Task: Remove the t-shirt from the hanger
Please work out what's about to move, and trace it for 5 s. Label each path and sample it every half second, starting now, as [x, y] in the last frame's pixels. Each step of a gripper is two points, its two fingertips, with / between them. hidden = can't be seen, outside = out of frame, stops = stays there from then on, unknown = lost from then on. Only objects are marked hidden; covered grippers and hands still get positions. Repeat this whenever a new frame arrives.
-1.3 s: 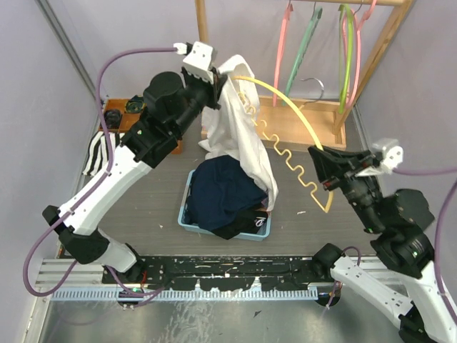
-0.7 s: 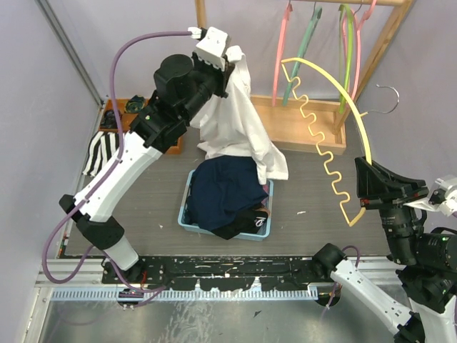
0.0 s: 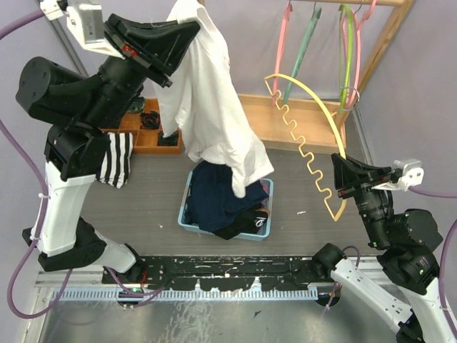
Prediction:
white t-shirt: [208, 107] [218, 131] [240, 155] [238, 171] [233, 196] stops
yellow hanger: [313, 138] [311, 140] [309, 140] [303, 138] [289, 136] [275, 122] [264, 113] [258, 94] [247, 68] [249, 51] [251, 41]
robot's left gripper: [197, 22]/[197, 22] [215, 30]/[215, 30] [265, 102]/[265, 102] [247, 119]/[247, 119] [227, 157]/[227, 157] [230, 182]/[230, 182] [243, 187]/[243, 187] [226, 178]/[237, 185] [207, 167]/[229, 183] [200, 167]/[223, 181] [193, 166]/[217, 180]
robot's right gripper: [333, 152]/[337, 151] [332, 154]/[336, 153] [329, 154]/[332, 153] [324, 151]/[328, 151] [309, 146]/[313, 145] [294, 129]/[297, 128] [281, 115]/[284, 114] [274, 97]/[278, 96] [261, 69]/[264, 69] [260, 51]/[264, 51] [262, 43]/[266, 43]

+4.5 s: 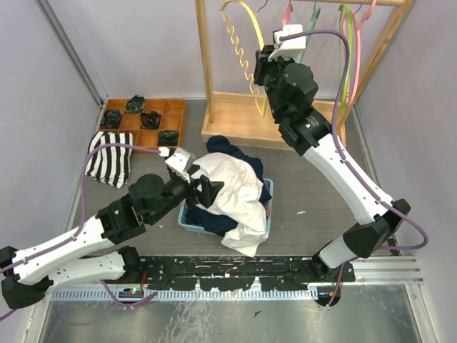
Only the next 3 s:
yellow hanger: [248, 51] [251, 42] [251, 42] [251, 42] [254, 44] [256, 46] [258, 48]
pink hanger: [281, 53] [281, 53] [281, 53] [282, 53] [285, 52] [289, 51] [291, 50]
teal hanger: [302, 53] [302, 53] [302, 53] [303, 53] [306, 52] [309, 52] [311, 51]
robot's left gripper: [200, 167]/[223, 182] [194, 166]/[217, 180] [190, 165]/[214, 178] [187, 161]/[212, 173] [192, 156]/[218, 168] [183, 154]/[209, 166] [178, 157]/[205, 166]
robot's right gripper: [260, 52]/[264, 51] [262, 43]/[266, 43] [258, 41]/[261, 41] [250, 54]/[266, 54] [278, 56]/[313, 57] [292, 135]/[321, 135] [281, 166]/[305, 166]

